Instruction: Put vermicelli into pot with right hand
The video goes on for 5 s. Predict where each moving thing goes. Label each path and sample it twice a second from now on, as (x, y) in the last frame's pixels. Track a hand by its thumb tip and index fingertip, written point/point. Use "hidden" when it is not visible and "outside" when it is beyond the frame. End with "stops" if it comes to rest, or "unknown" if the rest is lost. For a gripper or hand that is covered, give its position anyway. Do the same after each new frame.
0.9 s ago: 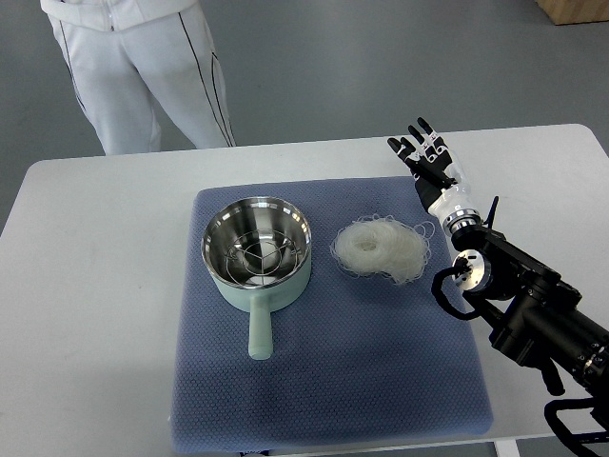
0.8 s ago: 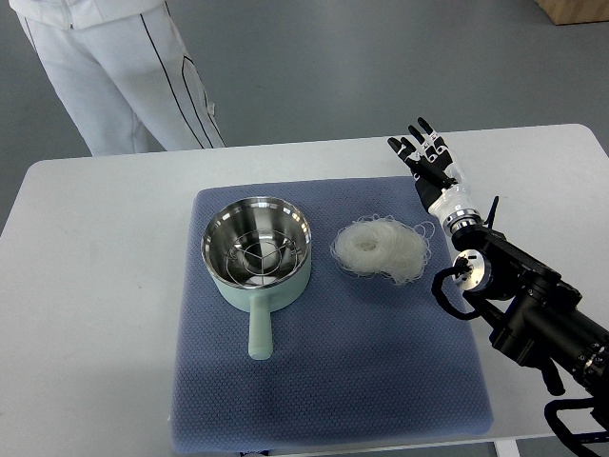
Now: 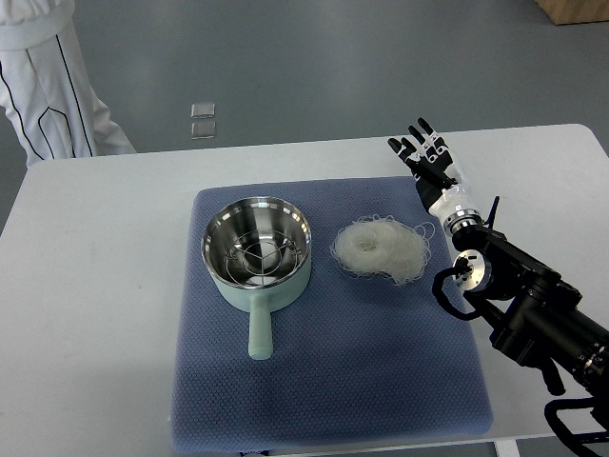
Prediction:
white vermicelli bundle: (382, 249) (382, 249) (382, 249) (382, 249) (382, 249) (382, 250) (381, 252) (379, 255) (380, 235) (369, 182) (288, 167)
right robot hand: (390, 141)/(420, 120) (393, 141)/(423, 118) (361, 146)/(378, 83) (390, 210)/(357, 160) (408, 254)/(345, 214) (410, 268)/(348, 227) (408, 273)/(352, 234) (397, 271)/(356, 245) (387, 239)/(359, 215) (376, 183)/(348, 157) (295, 166)/(266, 138)

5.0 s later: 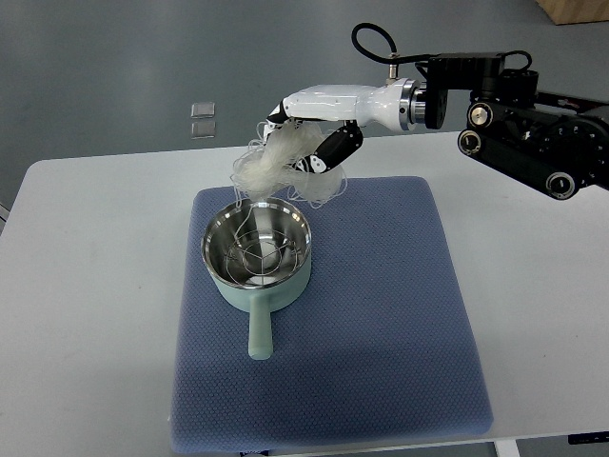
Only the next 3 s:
white vermicelli bundle: (287, 167) (244, 210) (262, 236) (270, 246) stops
right robot hand: (295, 166)/(265, 138) (251, 209)/(220, 183) (260, 230)/(216, 194) (259, 206)/(216, 143) (290, 147)/(279, 66) (365, 115)/(389, 73) (391, 113)/(421, 89)

